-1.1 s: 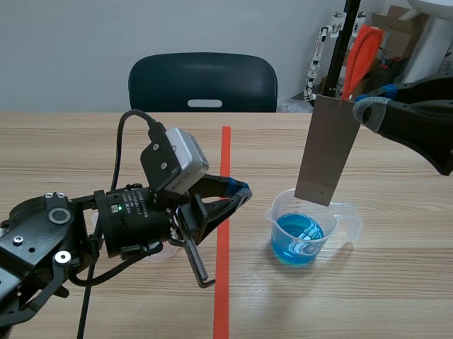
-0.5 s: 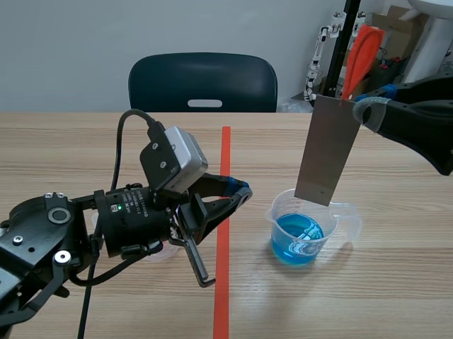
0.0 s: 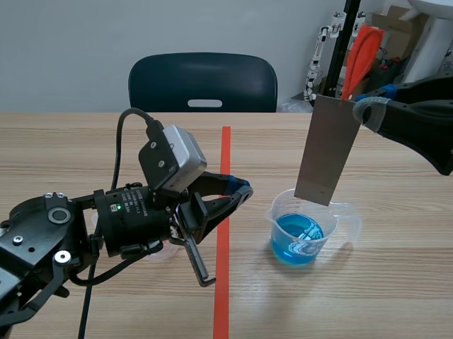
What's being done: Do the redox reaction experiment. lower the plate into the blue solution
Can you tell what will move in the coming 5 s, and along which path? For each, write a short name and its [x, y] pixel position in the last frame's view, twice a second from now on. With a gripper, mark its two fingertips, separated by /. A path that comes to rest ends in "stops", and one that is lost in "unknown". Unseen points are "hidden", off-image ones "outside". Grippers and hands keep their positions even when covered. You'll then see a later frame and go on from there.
metal plate with red ribbon: [328, 144] [328, 145] [329, 149] [332, 154] [331, 168] [325, 171] [319, 178] [315, 189] [314, 196] [308, 205] [308, 206]
robot's left gripper: [247, 186]/[247, 186] [237, 185]/[237, 185] [149, 165]/[201, 219] [26, 221]/[96, 257] [17, 269]/[86, 307] outside outside outside stops
robot's right gripper: [368, 102]/[368, 101] [368, 102]/[368, 101] [367, 106]/[367, 105] [372, 111]/[372, 111] [363, 130]/[363, 130] [352, 138]/[352, 137] [350, 147]/[350, 147] [342, 154]/[342, 154] [335, 165]/[336, 164] [327, 175]/[327, 175] [327, 176]/[327, 176]

